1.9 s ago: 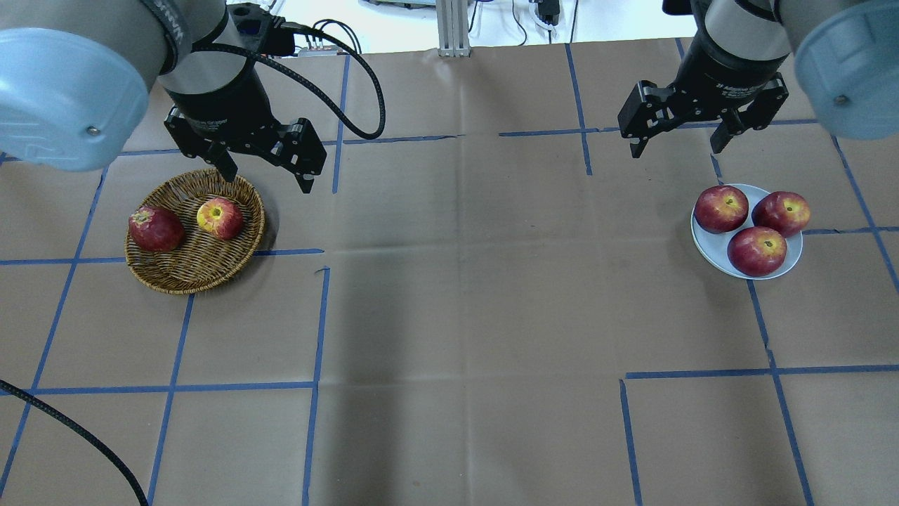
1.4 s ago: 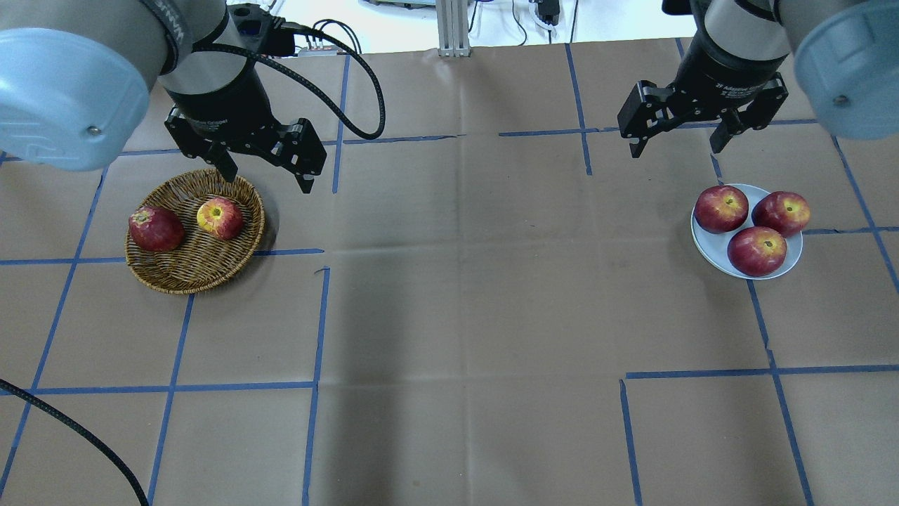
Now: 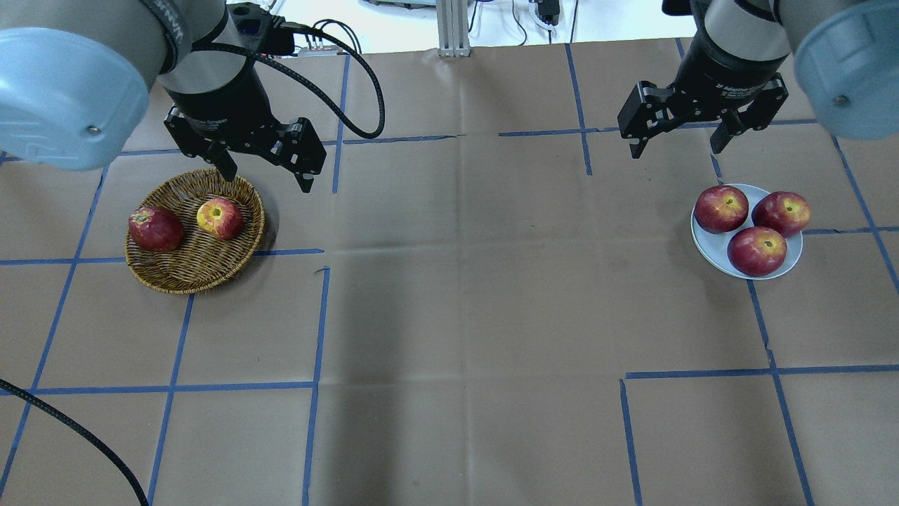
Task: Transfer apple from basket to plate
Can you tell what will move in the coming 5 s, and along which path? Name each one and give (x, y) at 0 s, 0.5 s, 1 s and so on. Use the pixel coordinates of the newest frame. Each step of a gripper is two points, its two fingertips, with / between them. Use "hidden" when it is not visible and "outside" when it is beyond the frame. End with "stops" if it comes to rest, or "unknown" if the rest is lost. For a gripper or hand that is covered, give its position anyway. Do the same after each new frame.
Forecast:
red-yellow apple: (219, 218) (219, 218) (219, 218) (219, 218) (219, 217) (218, 212) (218, 207) (310, 197) (414, 213) (437, 226) (441, 231)
robot's left gripper: (243, 179)/(309, 186) (244, 173)/(306, 184) (220, 186)/(265, 203) (205, 205)/(244, 221) (213, 213)/(249, 227) (221, 222)/(255, 235) (229, 215)/(251, 224) (306, 198)/(332, 204) (406, 213)/(434, 217) (429, 225)/(456, 229) (433, 229)/(459, 233)

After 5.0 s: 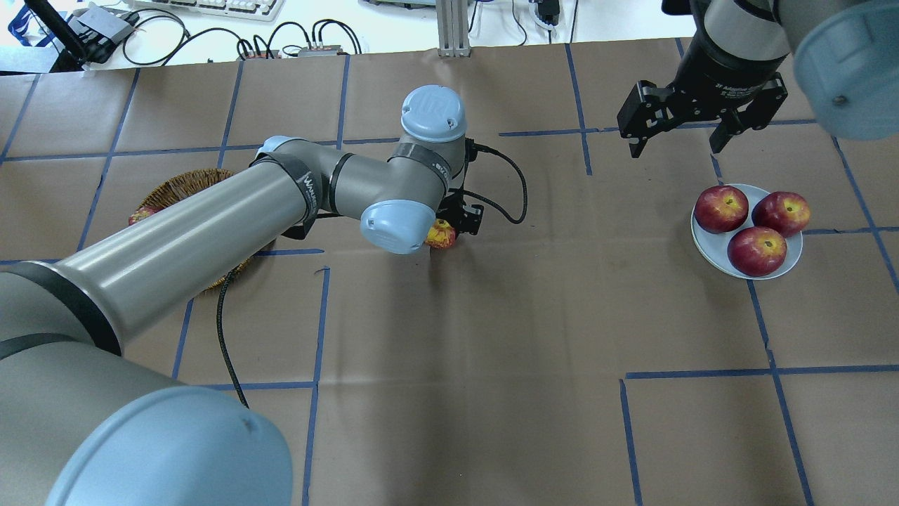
red-yellow apple: (441, 231) (441, 231) (441, 231) (441, 231) (441, 231) (441, 231) (441, 231) (441, 231) (441, 231) (447, 226) (461, 217)
robot's left gripper: (433, 229)/(459, 233) (435, 230)/(461, 234) (437, 232)/(464, 236) (429, 227)/(472, 234) (397, 190)/(449, 198) (270, 156)/(332, 169) (238, 155)/(301, 170) (237, 158)/(299, 174) stops
robot's right gripper: (636, 150)/(710, 146) (636, 151)/(710, 147) (636, 150)/(710, 147) (636, 150)/(710, 147) (636, 150)/(710, 147) (635, 144)/(710, 143) (551, 145)/(620, 149) (471, 166)/(531, 172) (438, 187)/(490, 193) (420, 211)/(467, 217) (422, 229)/(466, 233)

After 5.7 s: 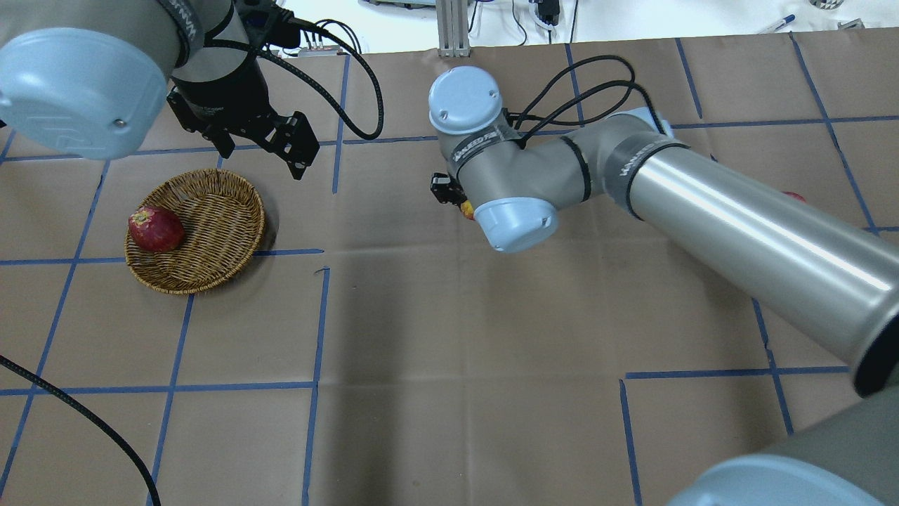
red-yellow apple: (479, 204) (623, 192) (758, 182) (765, 192) (772, 201) stops
robot's right gripper: (469, 204)/(501, 208) (592, 180)/(628, 181) (728, 187)/(763, 185) (758, 201)/(790, 199) (753, 208)/(784, 205) (745, 209)/(791, 206) (755, 177)/(813, 172) (735, 149)/(800, 142) (655, 160)/(728, 157) (638, 156)/(713, 153) (637, 156)/(711, 154)

